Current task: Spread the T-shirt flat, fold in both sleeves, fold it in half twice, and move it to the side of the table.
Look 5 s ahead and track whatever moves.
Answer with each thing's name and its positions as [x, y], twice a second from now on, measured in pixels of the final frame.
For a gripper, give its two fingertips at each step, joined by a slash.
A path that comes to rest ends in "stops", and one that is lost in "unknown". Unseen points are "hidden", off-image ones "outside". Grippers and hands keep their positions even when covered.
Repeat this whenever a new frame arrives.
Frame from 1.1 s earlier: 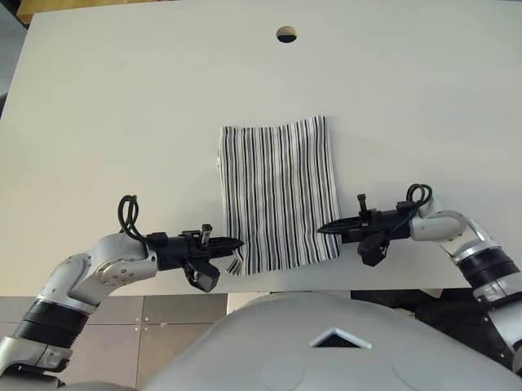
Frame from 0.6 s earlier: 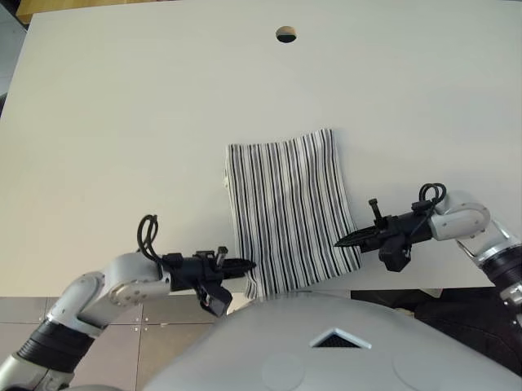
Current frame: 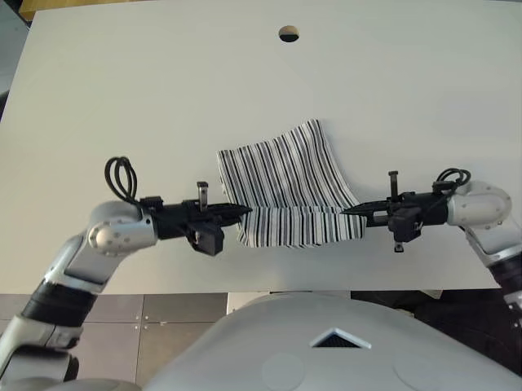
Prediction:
black and white striped T-shirt: [286, 191] [293, 173] [288, 167] [280, 160] [272, 154] [270, 150] [270, 150] [269, 150] [365, 116] [465, 124] [482, 125]
left gripper: [252, 209]/[248, 213] [258, 198]/[255, 205] [251, 186]/[251, 194] [239, 181]/[241, 187] [208, 157]/[219, 163] [164, 132]/[189, 137] [125, 111]/[161, 115] [119, 86]/[161, 96] [114, 93]/[157, 102] [115, 76]/[158, 89] [137, 67]/[182, 83]
right gripper: [342, 212]/[346, 217] [346, 157]/[346, 165] [325, 144]/[326, 151] [304, 124]/[305, 131] [299, 106]/[293, 118] [289, 80]/[276, 108] [269, 81]/[262, 123] [265, 105]/[265, 144] [372, 74]/[368, 109] [484, 91]/[469, 122] outside

